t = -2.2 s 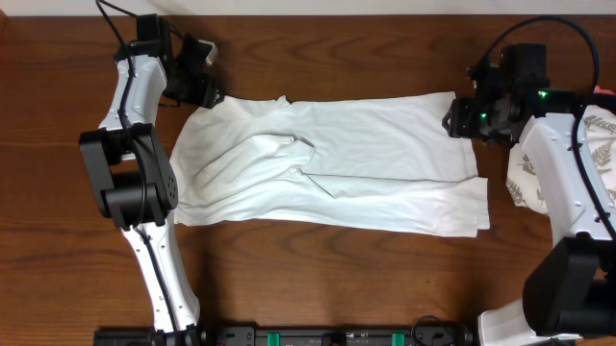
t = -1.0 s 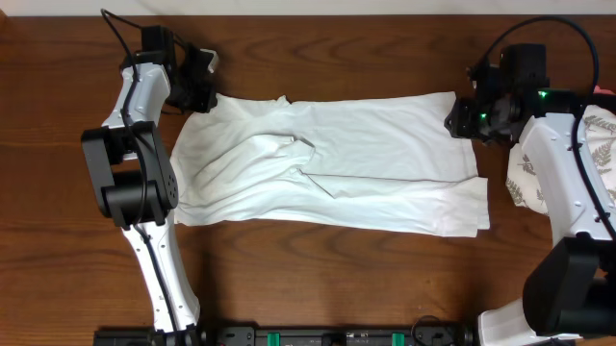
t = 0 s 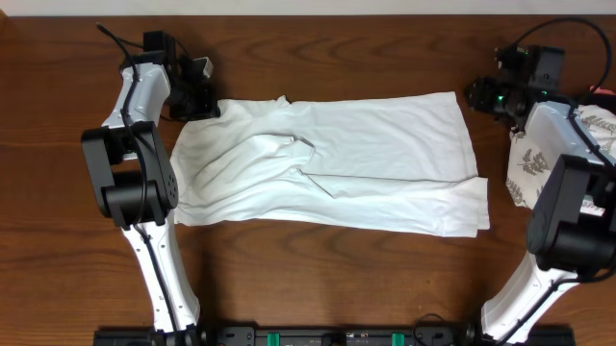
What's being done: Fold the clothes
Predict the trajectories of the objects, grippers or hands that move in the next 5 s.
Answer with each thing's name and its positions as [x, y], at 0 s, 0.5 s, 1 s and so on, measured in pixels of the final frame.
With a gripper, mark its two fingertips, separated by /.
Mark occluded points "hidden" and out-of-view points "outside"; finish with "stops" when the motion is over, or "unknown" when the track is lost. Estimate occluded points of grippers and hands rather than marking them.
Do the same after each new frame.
white T-shirt: [332, 162] [332, 162] [332, 163] [332, 164] [331, 166] [330, 166] [331, 164] [329, 169] [339, 174] [344, 182] [349, 184]
robot's left gripper: [217, 111]/[218, 111] [218, 112]/[218, 112] [218, 113]/[218, 113] [219, 113]/[219, 113] [236, 104]/[236, 104] [226, 110]/[226, 110] [220, 98]/[220, 97] [216, 106]/[216, 106] [213, 117]/[214, 116] [192, 125]/[193, 124] [207, 118]/[221, 108]
robot's right gripper: [466, 89]/[481, 93] [454, 97]/[469, 101] [435, 94]/[447, 96] [444, 100]/[444, 100] [454, 112]/[454, 112] [455, 112]/[455, 112] [460, 108]/[460, 108] [471, 123]/[471, 123] [483, 124]/[483, 124] [492, 151]/[492, 151] [499, 156]/[499, 156]

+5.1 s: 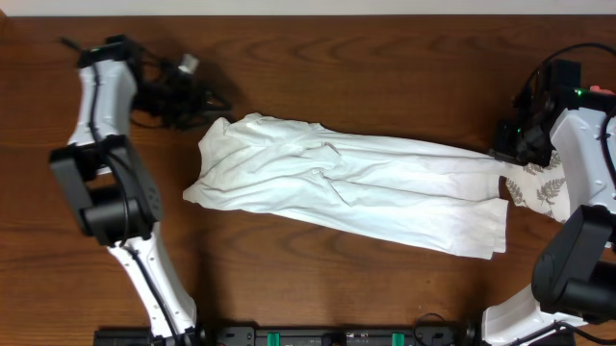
robot's left gripper: [216, 117]/[233, 107] [236, 116]/[260, 115] [240, 121]/[257, 124] [237, 127]/[238, 127] [220, 123]/[221, 123] [229, 115]/[252, 122] [247, 115]/[272, 126] [260, 131]/[261, 132] [250, 147]/[251, 147] [245, 174]/[246, 174] [244, 173]/[245, 173]
robot's right gripper: [499, 156]/[499, 156] [499, 156]/[499, 156] [499, 155]/[499, 155] [499, 155]/[499, 155] [500, 154]/[500, 154] [500, 155]/[500, 155] [499, 155]/[499, 155] [499, 155]/[499, 155] [499, 155]/[499, 155] [498, 155]/[498, 155] [479, 154]/[479, 154]

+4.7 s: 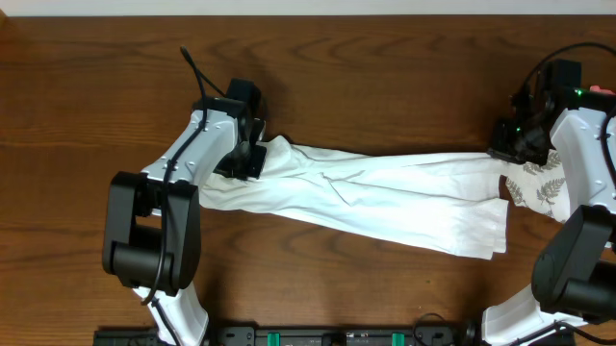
robot's right gripper: [494, 153]/[494, 153] [480, 174]/[480, 174] [502, 177]/[515, 180] [451, 153]/[464, 155] [389, 155]/[400, 155] [387, 189]/[399, 189] [389, 210]/[396, 211] [414, 155]/[422, 156] [435, 188]/[441, 188] [441, 208]/[446, 209] [447, 229]/[454, 229]

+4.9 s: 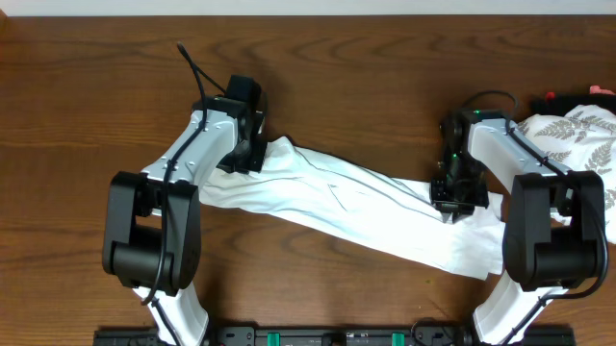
white T-shirt: [354, 205] [354, 205] [353, 205] [349, 190] [343, 173] [344, 168] [346, 168] [346, 168] [347, 168] [344, 168] [332, 168]
robot's left gripper: [245, 165]/[246, 165] [245, 165]/[246, 165] [241, 165]/[242, 165] [240, 166]/[240, 166] [239, 166]/[240, 166] [237, 166]/[238, 166] [229, 166]/[240, 167] [214, 146]/[233, 148] [239, 140]/[240, 140] [247, 171]/[248, 171] [220, 168]/[220, 168]
robot's right gripper: [446, 221]/[452, 222] [446, 228]/[451, 229] [443, 229]/[454, 231] [435, 199]/[445, 201] [428, 156]/[442, 159] [441, 130]/[466, 133] [475, 147]/[503, 155] [473, 151]/[501, 159] [472, 154]/[500, 162] [471, 157]/[500, 165] [473, 152]/[505, 162]

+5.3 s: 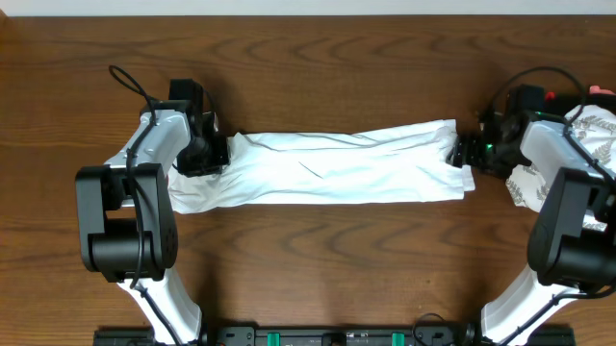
white T-shirt: [323, 168] [323, 168] [323, 168] [323, 168] [323, 168] [322, 168] [331, 170] [344, 172] [350, 171] [361, 171] [364, 168]
robot's left gripper: [219, 168]/[220, 168] [219, 168]/[220, 168] [219, 168]/[220, 168] [219, 168]/[220, 168] [219, 168]/[220, 168] [219, 168]/[220, 168] [222, 168]/[223, 167] [229, 167]/[229, 167] [230, 167]/[231, 167] [228, 163]/[238, 161] [227, 161]/[237, 159]
robot's right gripper: [447, 157]/[476, 166] [438, 144]/[464, 155] [435, 142]/[459, 155] [432, 141]/[454, 159] [434, 146]/[449, 159] [438, 157]/[438, 157] [456, 160]/[456, 160] [482, 157]/[482, 157] [492, 152]/[492, 152] [500, 154]/[500, 154] [479, 137]/[479, 137]

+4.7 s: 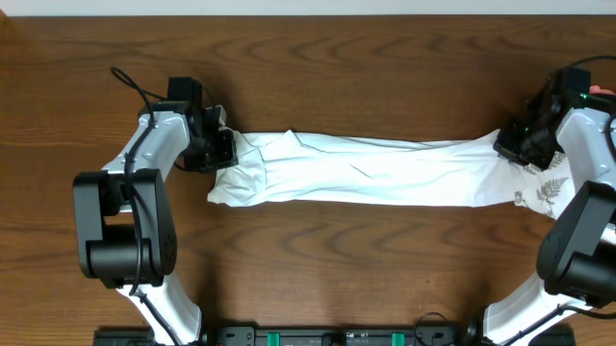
white T-shirt: [368, 170] [352, 168] [329, 168] [320, 168] stops
robot's left gripper: [227, 162]/[237, 160] [227, 161]/[237, 159] [227, 160]/[237, 158] [227, 160]/[237, 158] [227, 160]/[237, 158] [227, 160]/[237, 158] [239, 152]/[248, 150] [304, 132]/[313, 135] [366, 151]/[374, 157] [359, 170]/[366, 175] [352, 179]/[360, 184]
robot's right gripper: [502, 153]/[502, 153] [452, 135]/[452, 135] [396, 141]/[396, 141] [369, 151]/[369, 151] [352, 159]/[352, 159] [335, 149]/[351, 151] [365, 136]/[374, 137] [395, 140]/[398, 140] [395, 151]/[399, 151] [393, 149]/[402, 150] [393, 145]/[403, 147]

